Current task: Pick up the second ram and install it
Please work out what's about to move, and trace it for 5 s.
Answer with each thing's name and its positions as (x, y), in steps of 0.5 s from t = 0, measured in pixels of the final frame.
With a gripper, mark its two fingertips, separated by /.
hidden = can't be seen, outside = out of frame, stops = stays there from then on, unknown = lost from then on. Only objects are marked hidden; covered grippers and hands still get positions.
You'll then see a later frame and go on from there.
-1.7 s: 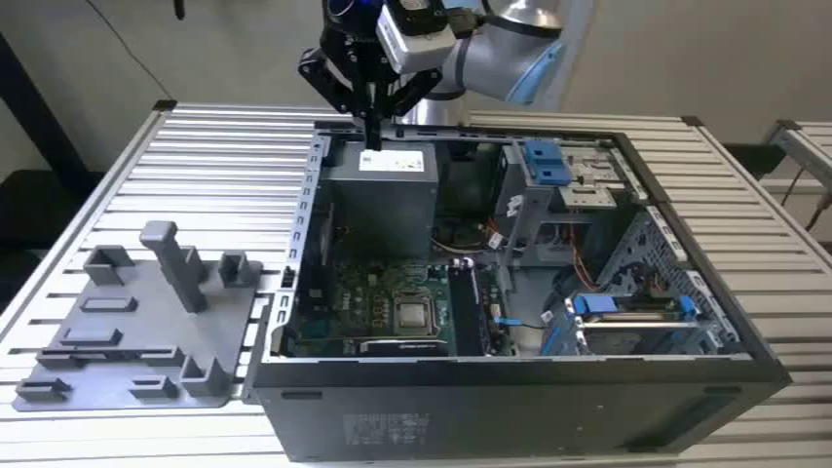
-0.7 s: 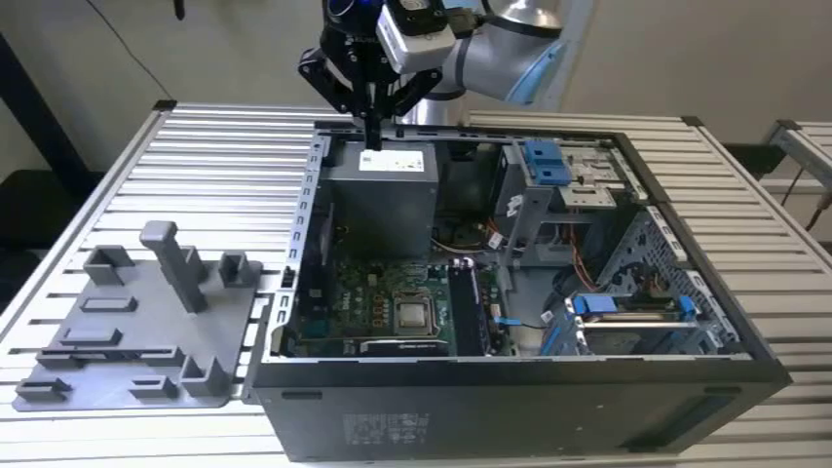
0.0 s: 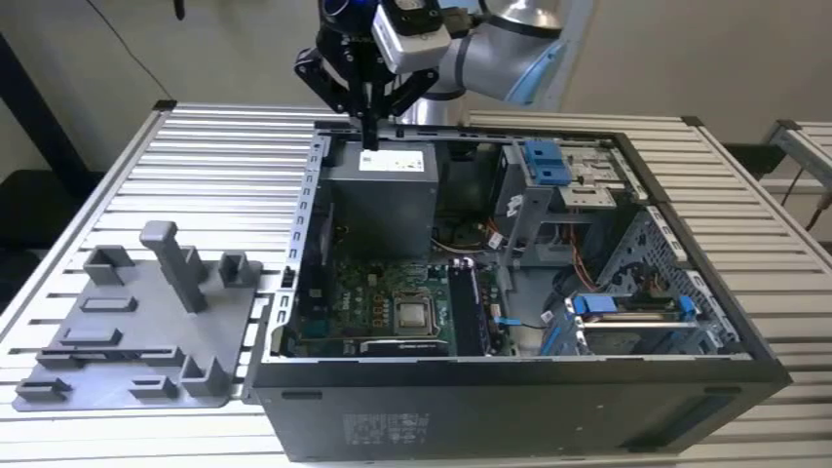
gripper: (370, 145)/(369, 145) (362, 145)/(362, 145) (352, 145)/(351, 145) (340, 145)/(339, 145) (326, 145)/(325, 145) (315, 145)/(315, 145) (304, 145)/(303, 145) (292, 145)/(292, 145) (280, 145)/(280, 145) (268, 145)/(268, 145) (256, 145)/(256, 145)

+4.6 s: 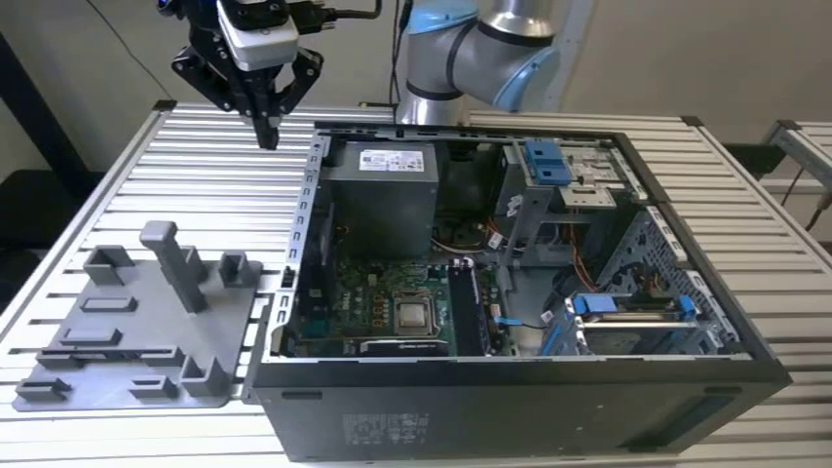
gripper: (266, 145)/(265, 145) (254, 145)/(253, 145) (242, 145)/(241, 145) (226, 145)/(225, 145) (211, 145)/(211, 145) (198, 145)/(197, 145) (183, 145)/(182, 145) (168, 145)/(167, 145) (153, 146)/(153, 146) (140, 146)/(139, 146) (127, 146)/(127, 146)

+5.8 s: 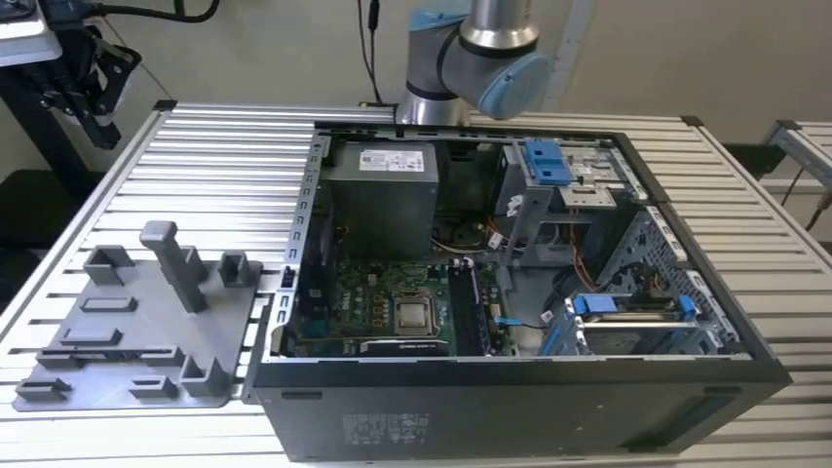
gripper: (109, 147)/(108, 147) (98, 147)/(97, 147) (96, 147)/(96, 147) (93, 152)/(92, 152) (86, 162)/(85, 162) (78, 174)/(78, 174) (70, 186)/(70, 186) (62, 199)/(62, 199) (55, 209)/(54, 209) stops

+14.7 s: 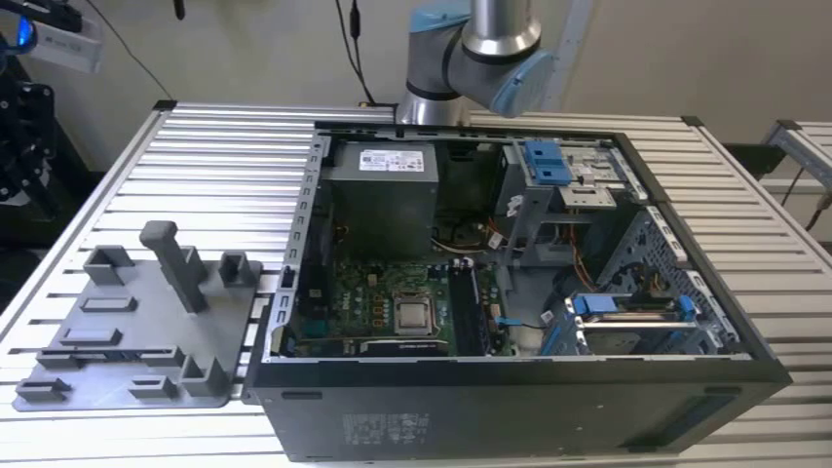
gripper: (45, 220)/(45, 220) (45, 219)/(44, 220) (52, 212)/(37, 229) (54, 209)/(35, 231) (55, 213)/(37, 236) (53, 221)/(35, 244) (53, 230)/(36, 253) (56, 235)/(40, 258) (60, 241)/(45, 264) (65, 247)/(50, 270) (67, 251)/(53, 274)

